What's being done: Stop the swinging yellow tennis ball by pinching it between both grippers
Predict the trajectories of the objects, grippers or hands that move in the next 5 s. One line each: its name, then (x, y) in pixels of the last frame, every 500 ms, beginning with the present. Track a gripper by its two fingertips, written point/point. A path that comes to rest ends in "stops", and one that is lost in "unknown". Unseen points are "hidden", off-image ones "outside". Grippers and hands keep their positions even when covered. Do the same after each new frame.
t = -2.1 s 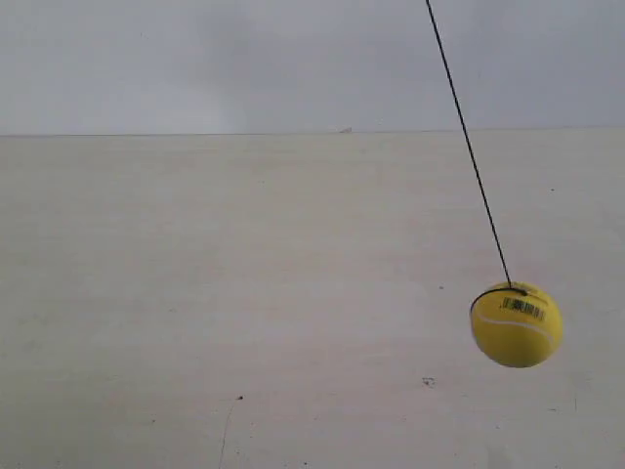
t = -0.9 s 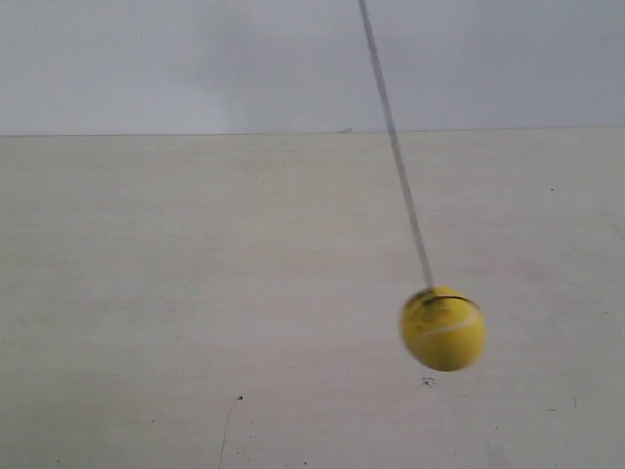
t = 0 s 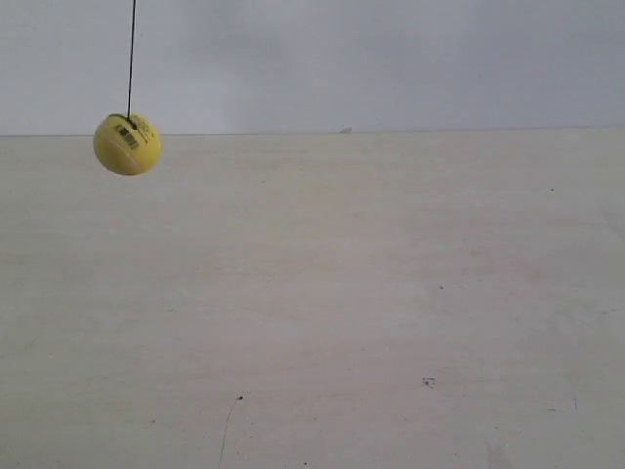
yellow tennis ball: (127, 144) (324, 229) (437, 282) (286, 230) (322, 252) (305, 250) (340, 256) (301, 249) (308, 291) (341, 241) (336, 237)
robot's left gripper: outside outside outside (34, 132)/(38, 133) (122, 196)/(125, 198) (186, 238)/(188, 241) (222, 252)/(224, 255) (236, 264)/(238, 267) (236, 263)/(238, 267) (253, 277)/(255, 280) (253, 281)/(254, 285)
robot's right gripper: outside outside outside (535, 161)/(535, 161) (473, 216)/(473, 216) (438, 234)/(438, 234) (402, 257)/(402, 257) (392, 263)/(392, 263) (392, 262)/(392, 262) (387, 254)/(387, 254) (368, 264)/(368, 264)

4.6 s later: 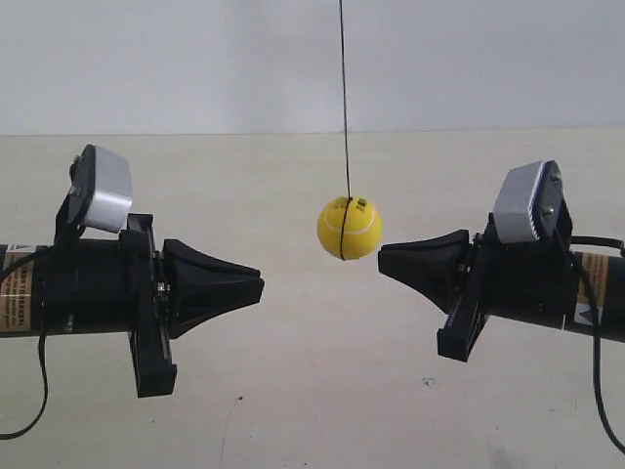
yellow tennis ball: (350, 228) (331, 240) (329, 255) (329, 265) (312, 244) (316, 241) (307, 249) (303, 247) (301, 247) (301, 257) (302, 261)
robot's left gripper: (262, 285)/(264, 288) (252, 280)/(254, 284) (255, 272)/(257, 276) (255, 267)/(257, 271) (261, 270)/(263, 274) (260, 266)/(262, 269) (268, 274)/(270, 277) stops
robot's right gripper: (376, 258)/(376, 258) (369, 261)/(369, 261) (366, 263)/(366, 263) (365, 257)/(365, 257) (363, 257)/(363, 257) (363, 249)/(363, 249) (364, 249)/(364, 249) (335, 267)/(335, 267) stops

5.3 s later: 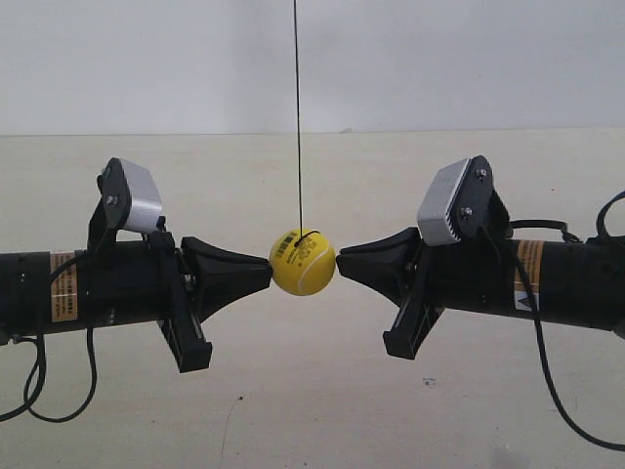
yellow tennis ball: (302, 262) (308, 264) (324, 272) (304, 263) (329, 265) (330, 263) (323, 257) (358, 277) (346, 285) (347, 278) (331, 256)
robot's left gripper: (270, 270)/(272, 274) (270, 271)/(272, 274) (241, 256)/(243, 259) (214, 241)/(217, 244) (215, 240)/(217, 243) (35, 13)/(41, 16) outside stops
robot's right gripper: (338, 261)/(338, 261) (338, 261)/(338, 261) (356, 256)/(356, 256) (379, 244)/(379, 244) (396, 236)/(396, 236) (463, 25)/(463, 25) outside outside outside outside outside

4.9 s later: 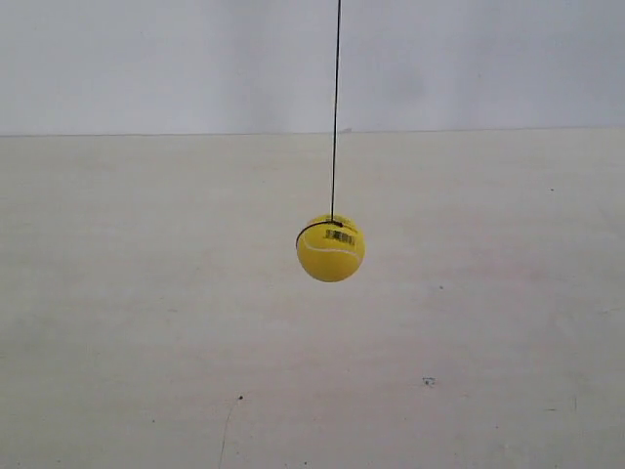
yellow tennis ball: (330, 248) (341, 277) (351, 237) (358, 221) (383, 218) (346, 192) (344, 217) (332, 231) (320, 244) (324, 245) (341, 234)

